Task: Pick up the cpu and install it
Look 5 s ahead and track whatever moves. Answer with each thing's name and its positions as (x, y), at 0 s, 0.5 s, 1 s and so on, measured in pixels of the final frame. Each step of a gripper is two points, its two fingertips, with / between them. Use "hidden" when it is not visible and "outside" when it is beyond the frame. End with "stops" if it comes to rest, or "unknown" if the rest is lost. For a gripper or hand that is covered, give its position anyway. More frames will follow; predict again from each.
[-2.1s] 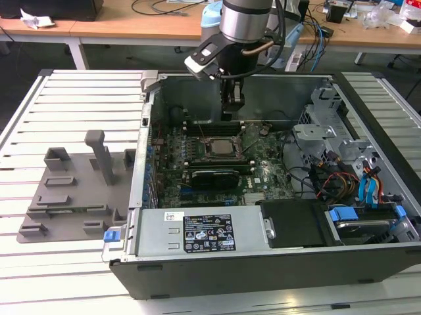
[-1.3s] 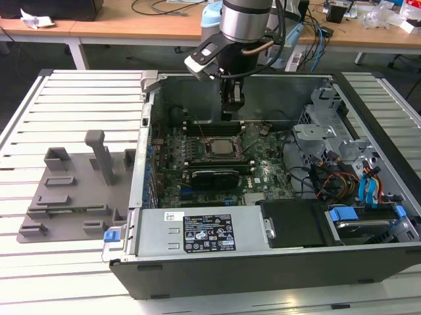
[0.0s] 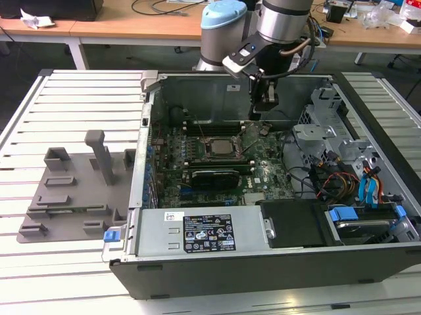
gripper: (251, 120)/(251, 120) (260, 120)/(260, 120) (265, 120)/(265, 120) (271, 120)/(271, 120) (275, 120)/(275, 120) (274, 123)/(274, 123) (274, 123)/(274, 123) (273, 124)/(273, 124) (271, 125)/(271, 125) (270, 125)/(270, 125) (268, 126)/(267, 126)

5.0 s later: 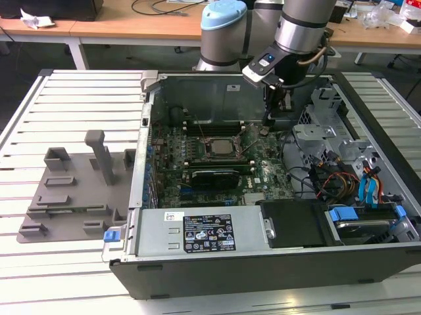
metal CPU socket retention plate: (249, 138) (249, 138) (249, 138) (247, 138) (245, 137) (243, 136) (241, 136) (234, 136) (227, 140) (222, 147) (222, 147)
gripper: (268, 126)/(267, 126) (262, 126)/(262, 126) (263, 129)/(263, 129) (262, 133)/(262, 133) (256, 133)/(256, 133) (252, 134)/(252, 133) (250, 134)/(250, 133) (246, 134)/(246, 134) (241, 134)/(241, 134) (238, 134)/(237, 134) (234, 135)/(234, 134)

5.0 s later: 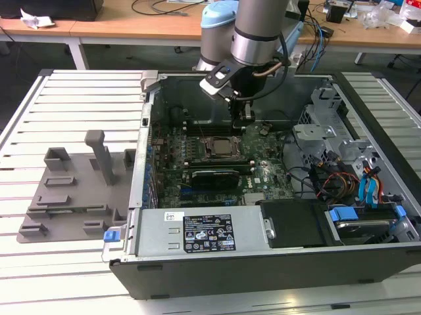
gripper: (234, 135)/(234, 134) (230, 135)/(230, 135) (227, 135)/(227, 135) (223, 136)/(223, 136) (220, 137)/(220, 137) (218, 140)/(218, 139) (215, 145)/(215, 145) (213, 147)/(213, 147) (215, 148)/(215, 148) (219, 146)/(219, 146) (220, 146)/(220, 145)

